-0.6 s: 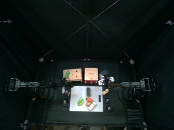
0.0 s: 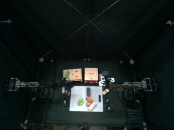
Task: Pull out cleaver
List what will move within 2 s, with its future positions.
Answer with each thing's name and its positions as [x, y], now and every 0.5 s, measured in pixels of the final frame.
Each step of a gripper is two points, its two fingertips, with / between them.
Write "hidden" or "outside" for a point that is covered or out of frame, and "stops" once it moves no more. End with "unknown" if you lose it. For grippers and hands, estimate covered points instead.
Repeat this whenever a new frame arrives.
white slotted spatula: [106, 82] [108, 83] [110, 83] [112, 84] [113, 84]
robot's right gripper: [102, 81]/[104, 80] [103, 82]/[105, 81] [104, 82]/[106, 82] [105, 83]/[107, 82] [106, 83]/[108, 83]

